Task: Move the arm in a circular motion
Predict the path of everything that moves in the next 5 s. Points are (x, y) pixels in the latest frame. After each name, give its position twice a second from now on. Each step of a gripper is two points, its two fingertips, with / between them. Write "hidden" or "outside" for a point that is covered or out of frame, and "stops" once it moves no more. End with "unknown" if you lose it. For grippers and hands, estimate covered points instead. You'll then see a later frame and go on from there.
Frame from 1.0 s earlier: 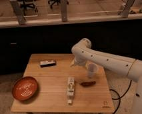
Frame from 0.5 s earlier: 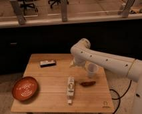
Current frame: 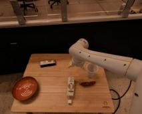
robot's right gripper: (84, 71)/(69, 70) (83, 71)/(68, 70) (82, 71)/(67, 70) (81, 70)/(67, 69) (81, 69)/(66, 69) (81, 69)/(67, 68) (82, 68)/(67, 67) (81, 67)/(67, 66) (83, 67)/(68, 67) (85, 68)/(70, 68) (86, 69)/(71, 68)

